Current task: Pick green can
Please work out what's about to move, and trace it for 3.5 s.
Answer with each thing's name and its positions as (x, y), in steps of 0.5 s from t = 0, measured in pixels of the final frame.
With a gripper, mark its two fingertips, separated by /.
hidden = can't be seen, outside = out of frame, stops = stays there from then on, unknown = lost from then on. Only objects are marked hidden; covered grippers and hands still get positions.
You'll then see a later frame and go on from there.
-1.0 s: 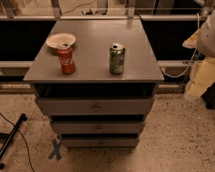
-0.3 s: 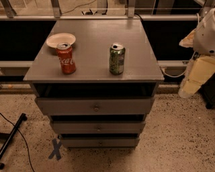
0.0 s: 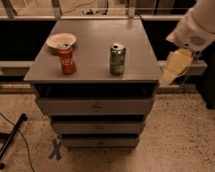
robot gripper: (163, 83)/(167, 39) (137, 69)/(147, 33) (123, 63)/(136, 32) (120, 64)/(132, 35) (115, 68)/(123, 42) (114, 64)/(118, 51) (113, 62)/(117, 50) (113, 61)/(116, 49)

